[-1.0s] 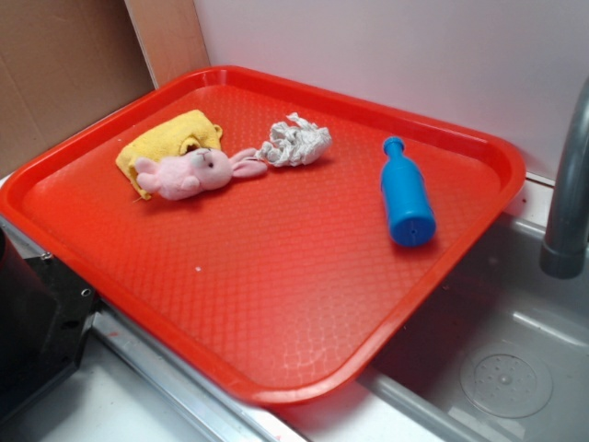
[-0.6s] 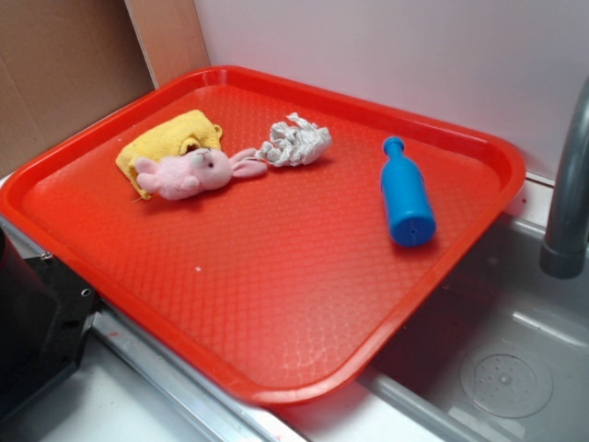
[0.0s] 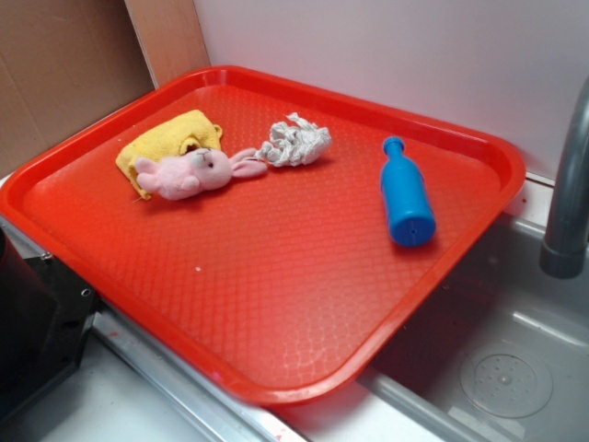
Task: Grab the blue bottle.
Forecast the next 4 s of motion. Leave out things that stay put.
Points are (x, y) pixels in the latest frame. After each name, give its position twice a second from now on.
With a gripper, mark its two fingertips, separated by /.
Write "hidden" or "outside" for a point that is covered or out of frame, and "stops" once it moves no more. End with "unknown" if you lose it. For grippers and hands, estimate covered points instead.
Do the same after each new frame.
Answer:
blue bottle: (407, 196) (407, 196) (407, 196) (403, 197) (399, 198) (395, 199) (336, 133) (264, 51) (101, 0)
robot's right gripper: outside (151, 36)/(239, 6) (266, 116)/(355, 91) (340, 172)/(423, 156) (369, 195)/(446, 182) (372, 202)/(431, 193) (349, 165)/(409, 167) (272, 59)/(329, 61) outside

